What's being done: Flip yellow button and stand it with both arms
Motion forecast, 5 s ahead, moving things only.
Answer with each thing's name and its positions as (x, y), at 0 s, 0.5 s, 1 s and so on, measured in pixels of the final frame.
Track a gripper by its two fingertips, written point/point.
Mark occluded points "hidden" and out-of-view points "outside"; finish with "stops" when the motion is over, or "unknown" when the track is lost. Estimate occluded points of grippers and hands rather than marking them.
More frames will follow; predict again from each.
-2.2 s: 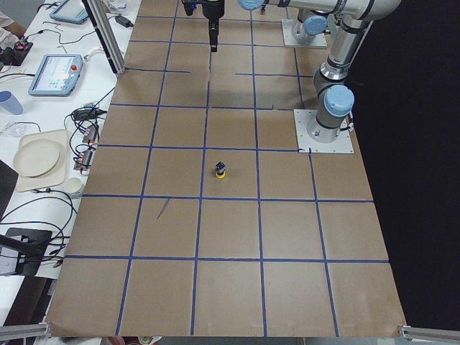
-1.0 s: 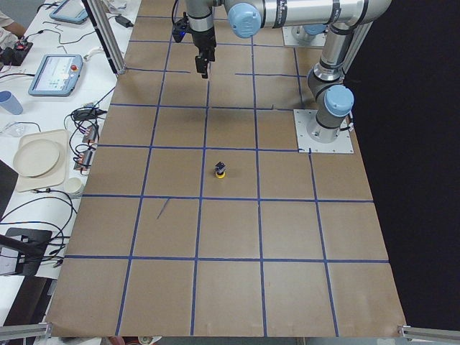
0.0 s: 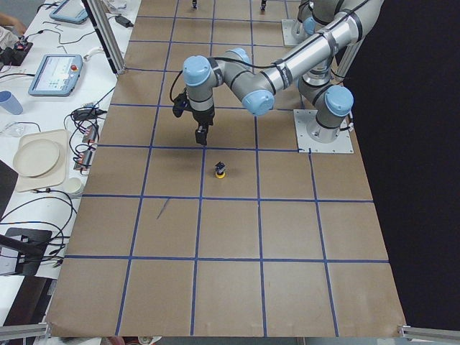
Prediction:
yellow and black push button: (220, 170) (220, 170) (220, 170) (220, 170) (220, 170) (220, 170) (220, 170) (220, 170) (220, 164) (222, 139) (223, 114)
robot's left gripper: (205, 143)/(211, 125) (209, 164)/(218, 147) (212, 174)/(222, 158) (212, 176)/(223, 161) (213, 177)/(225, 162) (215, 175)/(228, 161) (215, 174)/(228, 161) (216, 173)/(226, 162) (218, 170)/(224, 164) (217, 157)/(223, 152) (221, 122)/(227, 116)

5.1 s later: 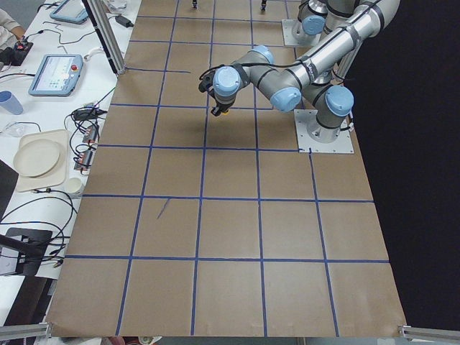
robot's left gripper: (222, 112)/(228, 106) (219, 61)/(223, 52) (227, 7)/outside outside outside stops

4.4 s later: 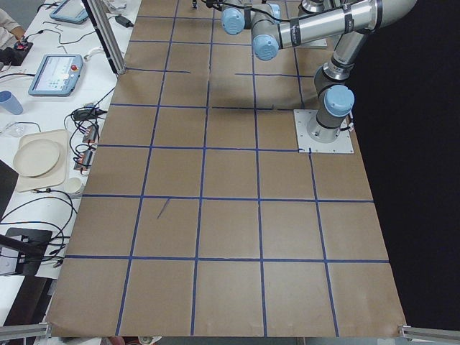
robot's left gripper: outside outside outside outside outside (220, 24)/(220, 1) (216, 62)/(215, 42) (218, 65)/(219, 50) (217, 55)/(219, 41) (212, 58)/(214, 43) (212, 58)/(214, 43)

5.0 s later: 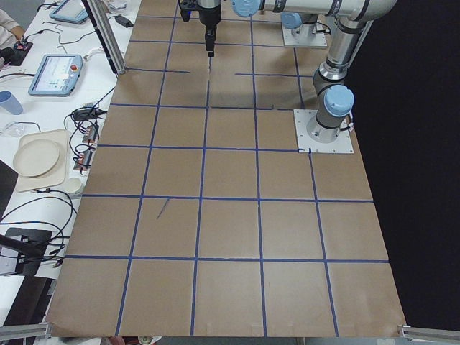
robot's right gripper: outside outside (227, 0)/outside (227, 0)/outside (228, 1)/outside outside outside outside outside outside outside

